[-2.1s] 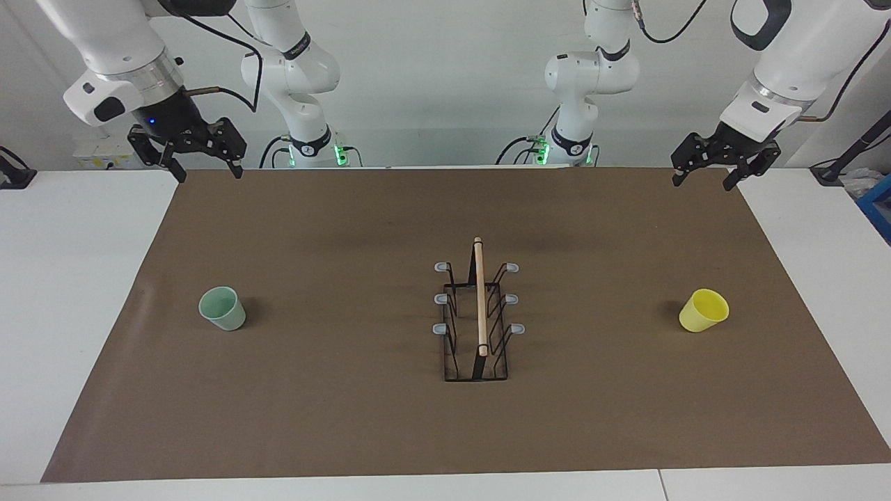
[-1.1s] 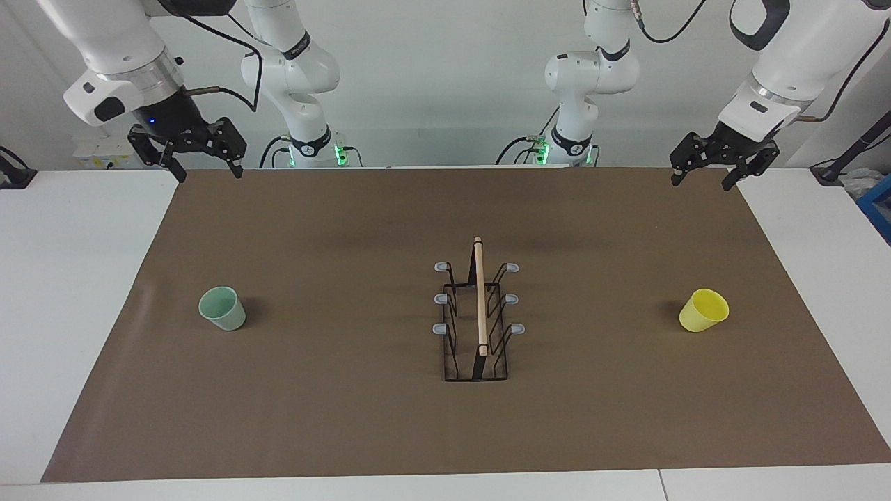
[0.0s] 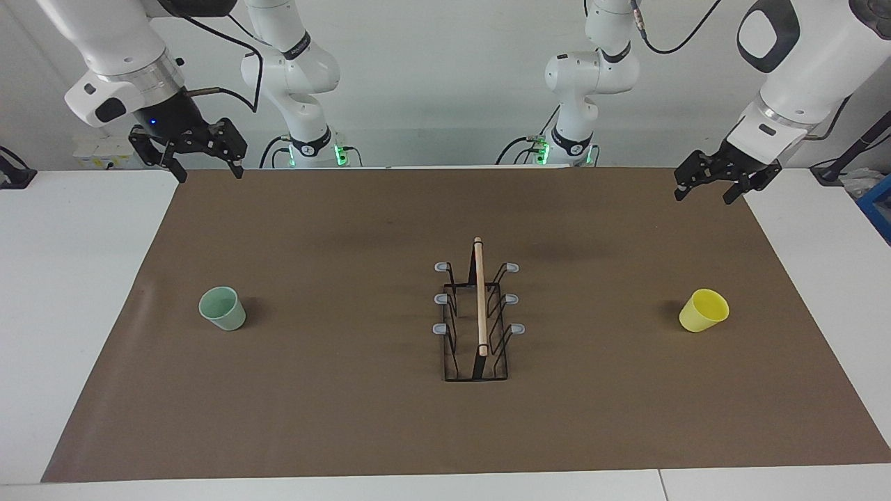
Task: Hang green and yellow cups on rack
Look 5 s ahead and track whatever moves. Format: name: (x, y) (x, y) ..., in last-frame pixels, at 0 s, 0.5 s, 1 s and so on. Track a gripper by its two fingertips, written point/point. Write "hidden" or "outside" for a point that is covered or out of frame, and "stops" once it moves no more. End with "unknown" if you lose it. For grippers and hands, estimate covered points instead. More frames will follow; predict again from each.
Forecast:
robot's left gripper: (681, 197)/(726, 200) (693, 222)/(734, 218) (710, 243)/(738, 229) (733, 278)/(742, 252) (752, 310)/(745, 277) (767, 317)/(747, 283) (741, 323)/(720, 288) (738, 327)/(713, 293) (719, 327)/(694, 295) (713, 329)/(685, 299) (711, 337)/(681, 307)
robot's right gripper: (186, 178)/(238, 175) (185, 179)/(238, 176) (210, 210)/(261, 206) (212, 246)/(263, 241) (212, 272)/(260, 259) (205, 276)/(248, 258) (202, 277)/(236, 252) (209, 293)/(234, 265) (230, 317)/(244, 286) (238, 327)/(247, 296) (244, 326)/(252, 296)

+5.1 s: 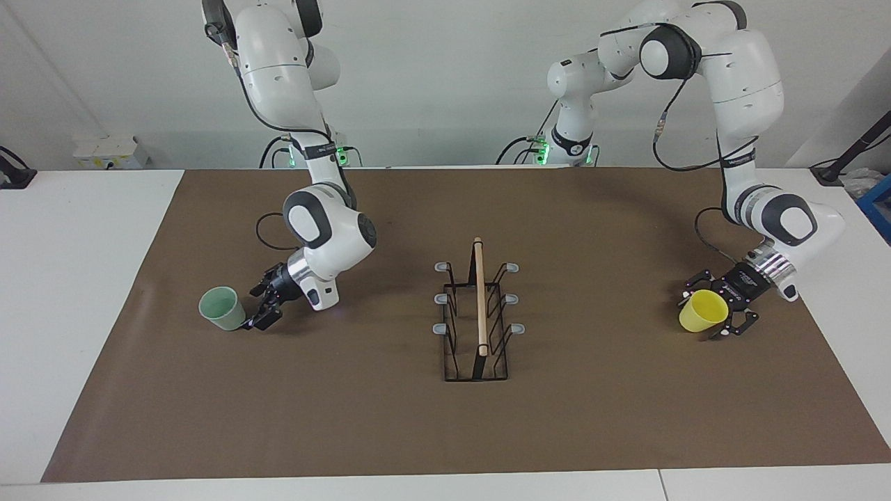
green cup: (223, 308) (223, 308) (223, 308) (222, 308) (220, 306) (219, 305) (219, 303) (222, 299) (246, 287) (288, 273) (323, 262)
yellow cup: (703, 310) (707, 314) (727, 321) (743, 316) (740, 297) (714, 276) (669, 263) (613, 258) (577, 257) (561, 260) (550, 261)
robot's left gripper: (711, 336)/(681, 307) (710, 336)/(686, 314) (732, 342)/(706, 321) (752, 342)/(725, 321) (756, 323)/(731, 302) (737, 303)/(717, 283) (683, 290)/(677, 273) (607, 280)/(609, 269) (572, 274)/(589, 267) (552, 276)/(578, 271) (540, 275)/(567, 270)
robot's right gripper: (244, 327)/(252, 296) (242, 328)/(246, 298) (233, 329)/(235, 298) (226, 330)/(226, 301) (222, 331)/(220, 301) (220, 328)/(218, 307) (220, 328)/(218, 308) (225, 327)/(226, 307) (245, 310)/(253, 290) (293, 295)/(308, 275) (320, 282)/(338, 261)

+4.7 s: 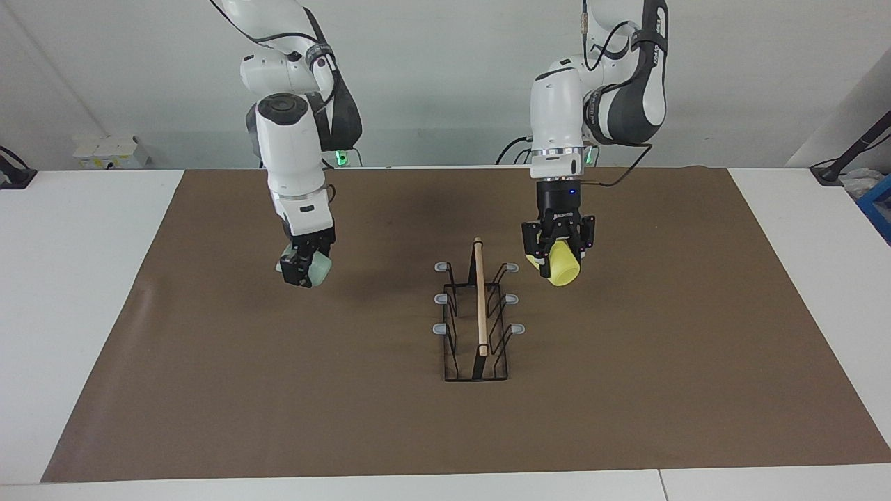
green cup: (308, 269) (336, 257) (362, 248) (384, 241) (399, 236) (424, 236) (434, 249) (449, 248) (454, 254) (455, 265) (453, 266)
yellow cup: (557, 262) (545, 260) (535, 262) (530, 263) (519, 263) (512, 264) (504, 282) stops
robot's left gripper: (547, 277)/(574, 272) (539, 276)/(566, 269) (535, 277)/(559, 268) (534, 277)/(556, 268) (518, 277)/(540, 268) (513, 276)/(535, 268) (503, 272)/(532, 261) (521, 282)/(553, 267) (557, 291)/(591, 273) (590, 295)/(630, 279) (645, 276)/(691, 268)
robot's right gripper: (307, 287)/(323, 267) (336, 279)/(354, 256) (366, 270)/(384, 244) (390, 263)/(409, 235) (404, 257)/(423, 230) (431, 254)/(449, 228) (440, 266)/(457, 241) (455, 264)/(471, 239) (462, 270)/(476, 244) (462, 281)/(476, 255) (460, 282)/(474, 257)

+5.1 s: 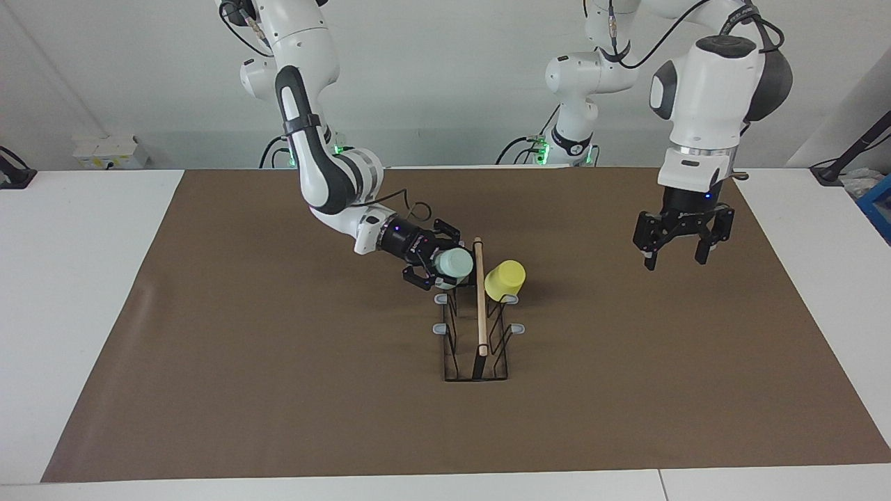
robot's left gripper: (652, 267)/(699, 261) (671, 238)/(719, 237) (675, 209)/(722, 209) (675, 196)/(721, 197) stops
robot's right gripper: (458, 283)/(473, 258) (449, 288)/(469, 253) (444, 292)/(465, 259) (442, 296)/(467, 264) (432, 299)/(459, 269) (435, 289)/(463, 260) (432, 282)/(462, 255) (416, 283)/(447, 258) (405, 277)/(438, 254) (380, 273)/(414, 255) (316, 293)/(348, 282)

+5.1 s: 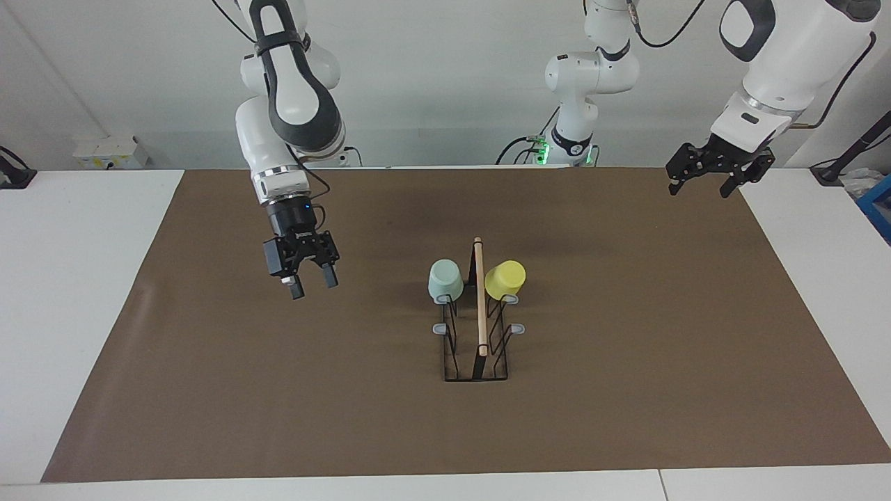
robot's right gripper: (303, 297)/(334, 286) (276, 303)/(304, 294) (273, 304)/(301, 294) (258, 304)/(282, 296) (256, 308)/(264, 301) (275, 307)/(284, 291) (260, 294)/(288, 265) (248, 270)/(287, 243) (231, 236)/(275, 216) (221, 197)/(268, 180) (212, 164)/(261, 149)

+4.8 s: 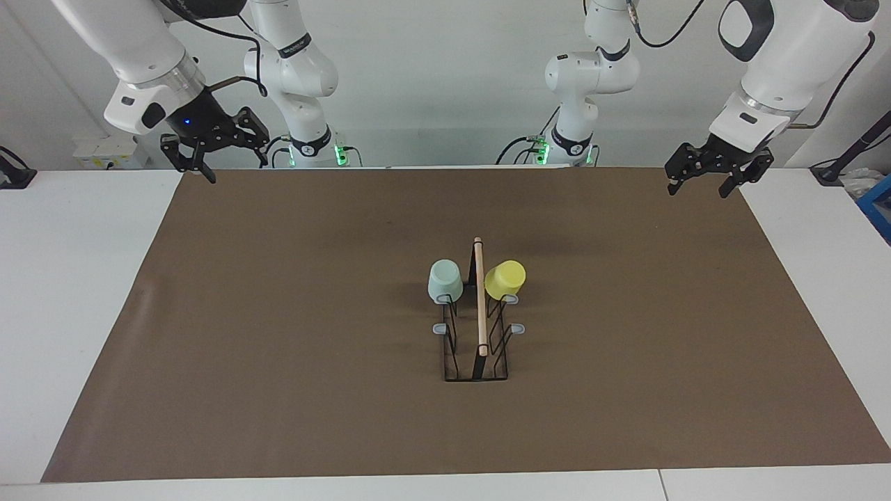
robot's right gripper: (216, 178)/(264, 162) (204, 157)/(254, 142) (187, 155)/(237, 141) (180, 155)/(232, 143) (175, 161)/(227, 149) (172, 163)/(225, 153) (175, 177)/(227, 166) stops

